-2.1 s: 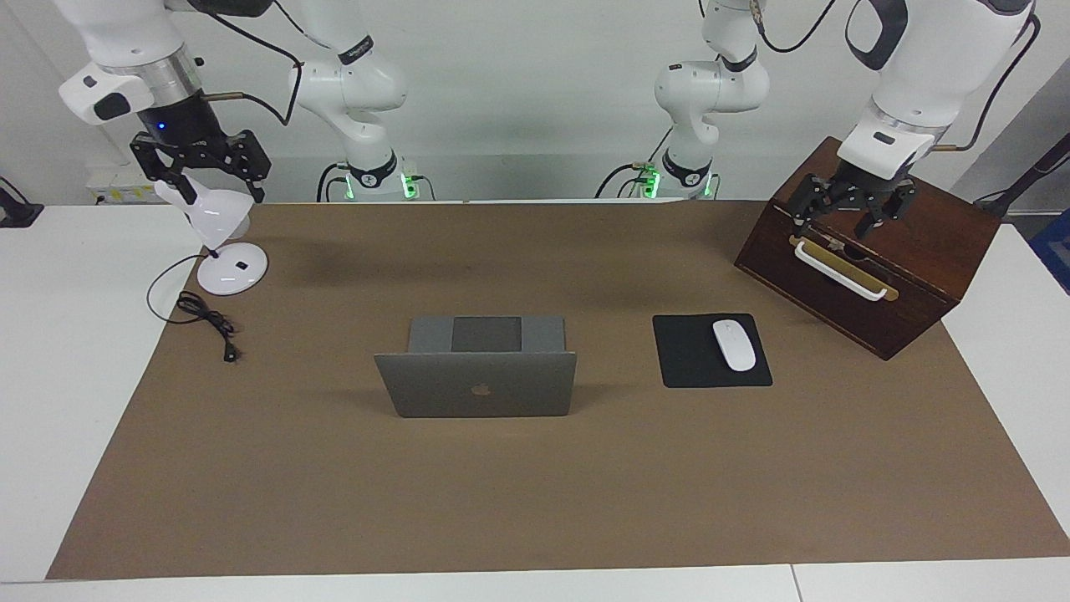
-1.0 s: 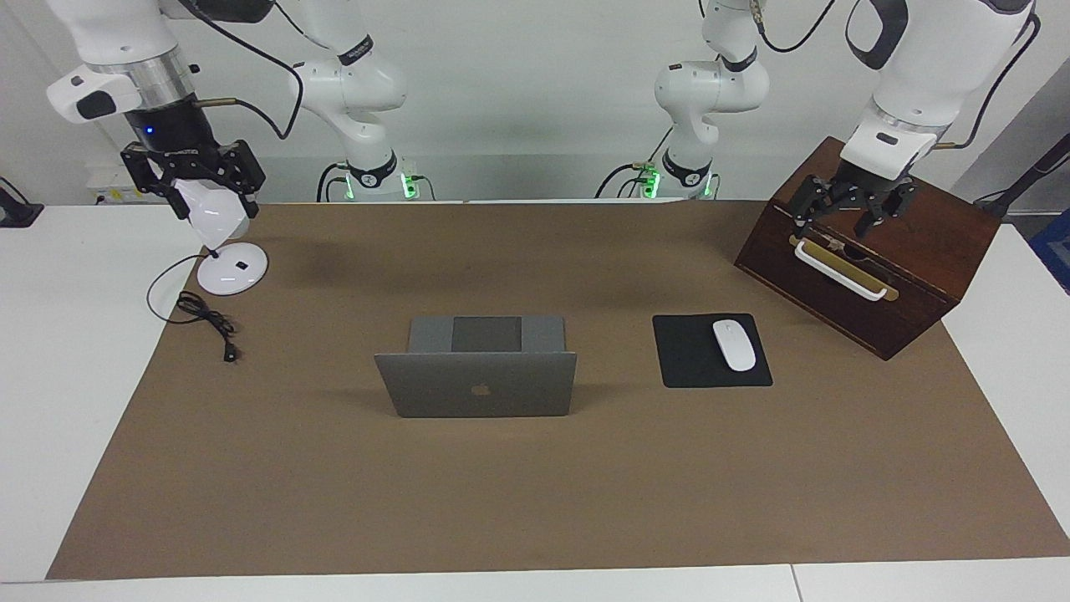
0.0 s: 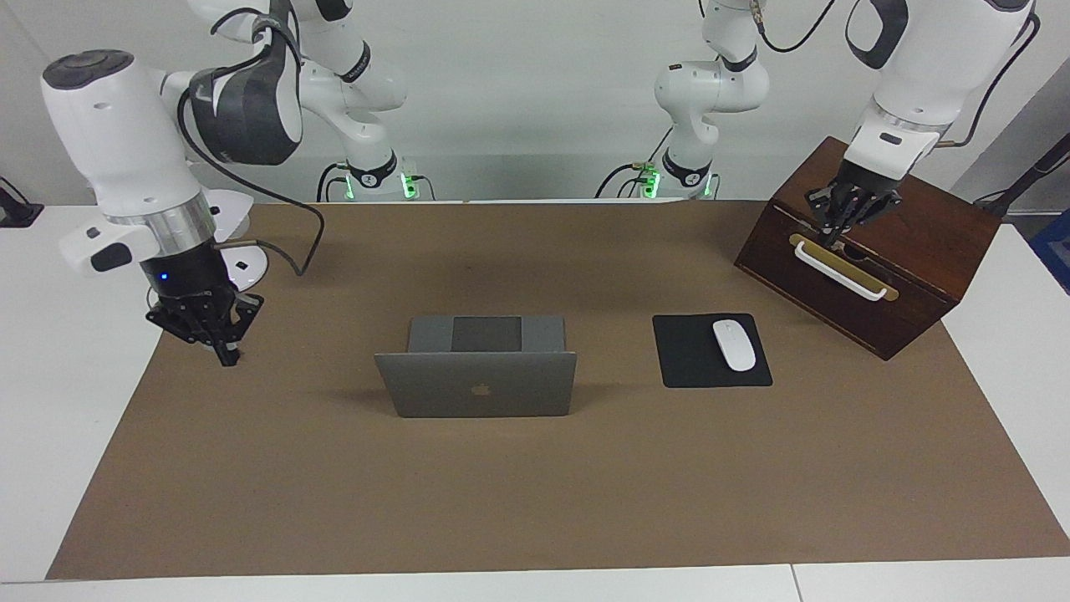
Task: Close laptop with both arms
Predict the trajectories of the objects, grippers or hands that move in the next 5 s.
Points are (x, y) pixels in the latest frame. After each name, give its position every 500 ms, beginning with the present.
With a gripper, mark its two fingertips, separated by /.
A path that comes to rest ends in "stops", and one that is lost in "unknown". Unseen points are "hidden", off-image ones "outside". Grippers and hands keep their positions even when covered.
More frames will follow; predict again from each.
robot's left gripper: (824, 241)/(825, 241) (825, 253)/(825, 253) (755, 280)/(755, 280) (683, 282)/(683, 282) (624, 283)/(625, 283) (580, 309)/(580, 309) (576, 316)/(576, 317) (566, 332)/(566, 332) (559, 335)/(559, 335) stops
robot's right gripper: (230, 380)/(231, 380) (305, 446)/(306, 446) (413, 430)/(414, 430) (449, 415)/(449, 415) (458, 414)/(458, 414) (460, 390)/(460, 390) (458, 375)/(458, 375) (451, 367)/(451, 367) (452, 364)/(452, 364) (453, 366)/(454, 366) (458, 373)/(458, 373)

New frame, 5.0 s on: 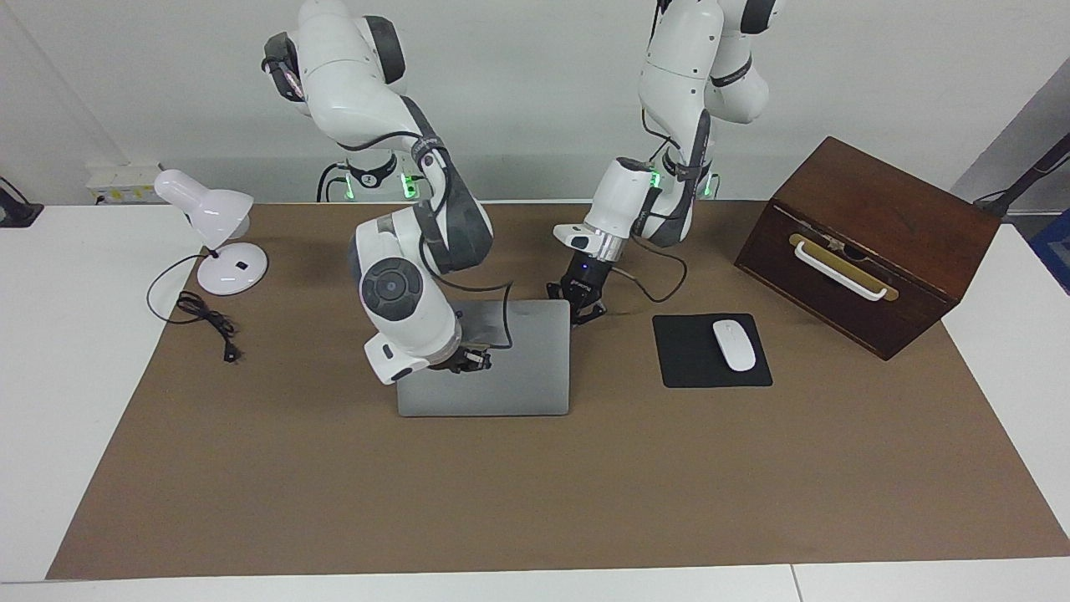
robot's left gripper: (559, 337)/(559, 338) (558, 337)/(559, 337) (558, 336)/(559, 336) (558, 335)/(559, 335) (557, 332)/(558, 333) (558, 332)/(558, 332) (564, 326)/(564, 326) (603, 284)/(603, 284) (692, 221)/(692, 221) (770, 193)/(798, 199) (815, 175)/(874, 181)
robot's right gripper: (458, 373)/(458, 373) (460, 378)/(460, 378) (460, 379)/(461, 379) (462, 380)/(462, 380) (437, 393)/(438, 393) (327, 364)/(365, 364) (257, 312)/(320, 310) (242, 282)/(303, 282) (233, 240)/(295, 241) (247, 208)/(309, 207) (239, 197)/(301, 194)

